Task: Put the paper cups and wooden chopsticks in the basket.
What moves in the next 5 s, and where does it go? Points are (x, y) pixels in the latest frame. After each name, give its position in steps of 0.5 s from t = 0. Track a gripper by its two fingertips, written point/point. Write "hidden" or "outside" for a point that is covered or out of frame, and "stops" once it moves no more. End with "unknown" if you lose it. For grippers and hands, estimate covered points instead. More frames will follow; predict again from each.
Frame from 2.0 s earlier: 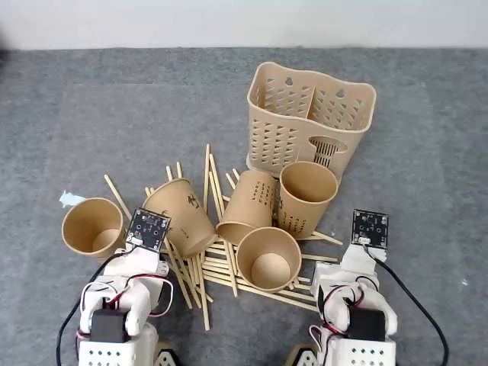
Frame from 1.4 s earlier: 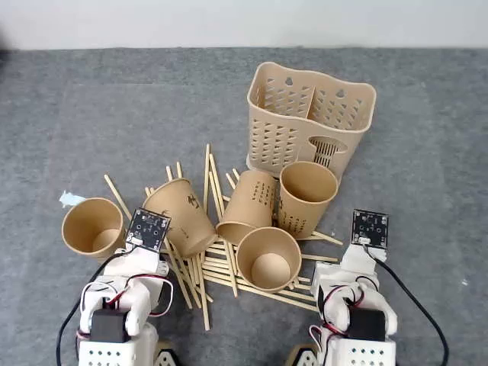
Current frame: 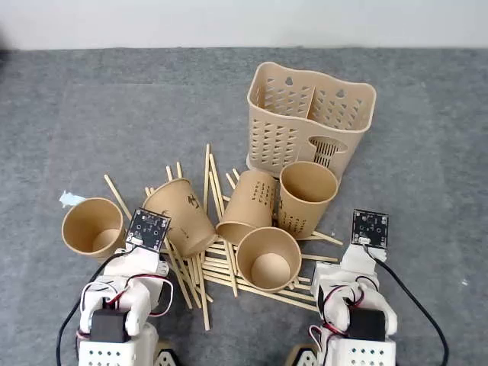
brown paper cup: (268, 260) (268, 260) (268, 260) (268, 260) (268, 260) (268, 260) (268, 260) (268, 260) (262, 261) (256, 228) (280, 160)
right gripper: (335, 271)/(343, 273) (340, 268)/(347, 269) (344, 265)/(352, 266) (349, 262)/(357, 262) (357, 257)/(366, 257) (307, 249)/(319, 246) (284, 249)/(307, 242) (287, 253)/(309, 248) (288, 255)/(298, 252) (288, 230)/(294, 229) (315, 171)/(321, 171)

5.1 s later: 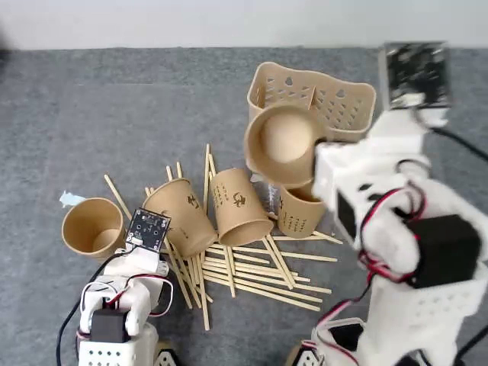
brown paper cup: (286, 145) (310, 121) (335, 97) (349, 95) (336, 114) stops
brown paper cup: (306, 198) (306, 198) (306, 198) (306, 198) (306, 198) (306, 198) (306, 198) (304, 199) (301, 200) (298, 202) (307, 153)
right gripper: (322, 157)/(328, 158) (341, 134)/(347, 135) (360, 111)/(366, 113) (361, 101)/(370, 104) (342, 101)/(364, 104) (334, 132)/(358, 134) (326, 163)/(351, 164) (322, 183)/(344, 183) (322, 188)/(337, 188) (322, 193)/(330, 193) (337, 158)/(343, 158)

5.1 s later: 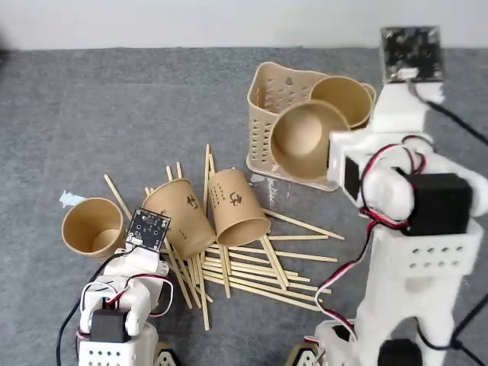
brown paper cup: (310, 141) (344, 89) (348, 91) (339, 108) stops
brown paper cup: (237, 208) (237, 208) (237, 208) (237, 208) (237, 208) (237, 208) (237, 208) (233, 206) (227, 204) stops
right gripper: (341, 149)/(347, 149) (369, 103)/(375, 104) (369, 102)/(376, 104) (348, 112)/(371, 114) (310, 170)/(331, 164) (277, 225)/(295, 213) (260, 240)/(278, 226) (251, 242)/(270, 227) (247, 236)/(268, 221) (248, 235)/(269, 220) (244, 236)/(264, 220)

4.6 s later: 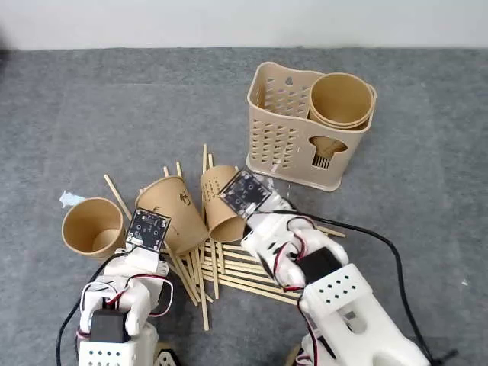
brown paper cup: (227, 204) (227, 204) (227, 204) (227, 204) (227, 199) (237, 183) (287, 131) (330, 107) (341, 108) (341, 105) (341, 103)
brown paper cup: (172, 215) (172, 215) (172, 215) (172, 215) (166, 213) (159, 211) stops
right gripper: (248, 236)/(268, 220) (242, 236)/(263, 220) (242, 231)/(261, 217) (241, 227)/(259, 213) (246, 215)/(258, 207) (264, 195)/(270, 192) (321, 148)/(327, 147) (359, 122)/(365, 122) (365, 120)/(373, 121) (354, 108)/(371, 110) (332, 118)/(355, 119)

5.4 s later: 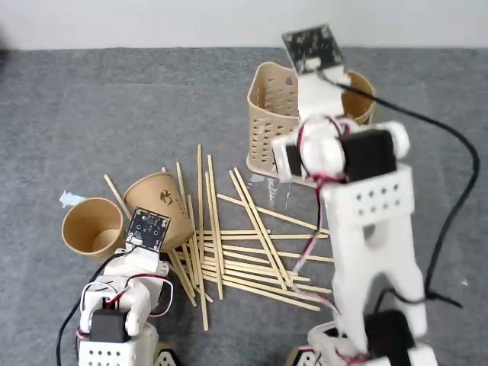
brown paper cup: (159, 211) (159, 211) (159, 211) (159, 211) (160, 212) (162, 216) (166, 225) (172, 240) (173, 250) (170, 256) (187, 248)
brown paper cup: (95, 229) (95, 229) (82, 229) (73, 234) stops
wooden chopstick: (136, 226) (136, 226) (136, 226) (136, 226) (136, 226) (136, 226) (135, 227) (135, 228) (131, 230) (125, 232) (122, 231)
wooden chopstick: (169, 247) (169, 247) (169, 247) (169, 247) (169, 247) (169, 247) (168, 248) (166, 251) (159, 254) (149, 258) (142, 257)
wooden chopstick: (169, 240) (169, 240) (169, 240) (169, 240) (169, 240) (169, 240) (169, 242) (170, 247) (164, 250) (155, 253) (151, 253)
wooden chopstick: (198, 263) (198, 263) (198, 263) (198, 263) (198, 263) (198, 263) (198, 263) (199, 263) (199, 265) (199, 268) (230, 267)
wooden chopstick: (201, 204) (201, 204) (201, 204) (201, 204) (201, 204) (201, 204) (201, 204) (201, 204) (202, 204) (205, 204) (214, 202)
wooden chopstick: (214, 236) (214, 236) (214, 236) (214, 236) (214, 236) (214, 236) (214, 236) (214, 236) (213, 238) (213, 241) (220, 246)
left gripper: (145, 270)/(152, 271) (145, 270)/(152, 271) (109, 273)/(117, 272) (76, 287)/(82, 283) (61, 298)/(67, 294) stops
right gripper: (301, 153)/(323, 149) (291, 217)/(310, 208) (267, 206)/(287, 197) (208, 198)/(226, 187) (179, 192)/(197, 180) (167, 194)/(186, 182) (163, 197)/(182, 185) (169, 200)/(188, 188) (166, 211)/(182, 198) (158, 228)/(170, 214) (173, 219)/(179, 212)

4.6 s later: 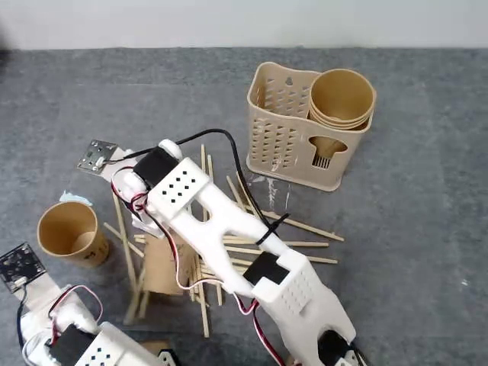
brown paper cup: (169, 258) (191, 246) (190, 224) (188, 203) (188, 192) (193, 196) (195, 178) (244, 116) (341, 69) (368, 73) (347, 94)
wooden chopstick: (199, 269) (238, 266) stops
wooden chopstick: (205, 204) (216, 202) stops
wooden chopstick: (213, 242) (222, 247) (221, 247) (220, 247) (218, 248) (215, 249) stops
wooden chopstick: (216, 213) (227, 210) stops
right gripper: (156, 232)/(167, 217) (177, 216)/(182, 210) (179, 203)/(184, 197) (180, 189)/(185, 184) (180, 188)/(185, 183) (177, 205)/(181, 200) (187, 194)/(190, 188) (251, 141)/(254, 135) (338, 103)/(342, 97) (362, 99)/(368, 91) (355, 116)/(364, 104)

